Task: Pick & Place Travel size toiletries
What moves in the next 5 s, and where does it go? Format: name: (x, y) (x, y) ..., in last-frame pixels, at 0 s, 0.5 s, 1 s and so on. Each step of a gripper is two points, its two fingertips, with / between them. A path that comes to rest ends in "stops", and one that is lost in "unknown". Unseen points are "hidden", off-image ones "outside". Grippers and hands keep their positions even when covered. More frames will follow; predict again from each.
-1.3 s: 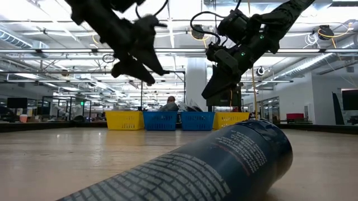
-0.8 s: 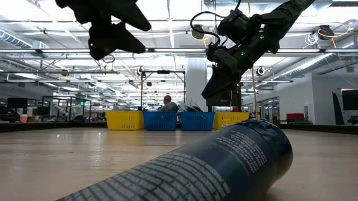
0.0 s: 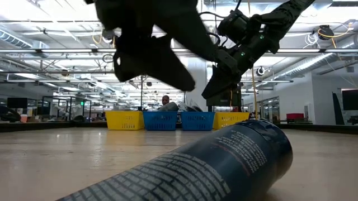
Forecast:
dark blue toiletry tube: (193, 172) (193, 172) (193, 172) (173, 171) (155, 161) (135, 110) (115, 59) (114, 43) (116, 55) (122, 72) (127, 90)
robot's left gripper: (193, 89)/(209, 59) (207, 108)/(236, 72) (218, 135)/(255, 102) (243, 176)/(293, 151) outside (175, 130)/(181, 126) (153, 61)/(156, 59) (142, 43)/(145, 42) (135, 56)/(138, 58) (138, 71)/(141, 72) (138, 88)/(142, 88)

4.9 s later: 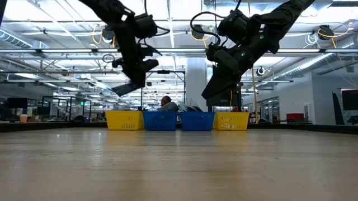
dark blue toiletry tube: (127, 88) (128, 99) hidden hidden hidden hidden hidden hidden hidden hidden hidden
robot's left gripper: (140, 84)/(143, 85) (139, 94)/(143, 94) (134, 95)/(145, 95) (138, 95)/(147, 96) (115, 76)/(117, 72) (94, 74)/(89, 68) (91, 82)/(88, 78) stops
robot's right gripper: (204, 96)/(205, 97) (204, 96)/(205, 97) (204, 96)/(205, 97) (206, 84)/(208, 85) (241, 59)/(241, 62) (266, 65)/(264, 69) (269, 71)/(267, 74) (267, 63)/(265, 66) stops

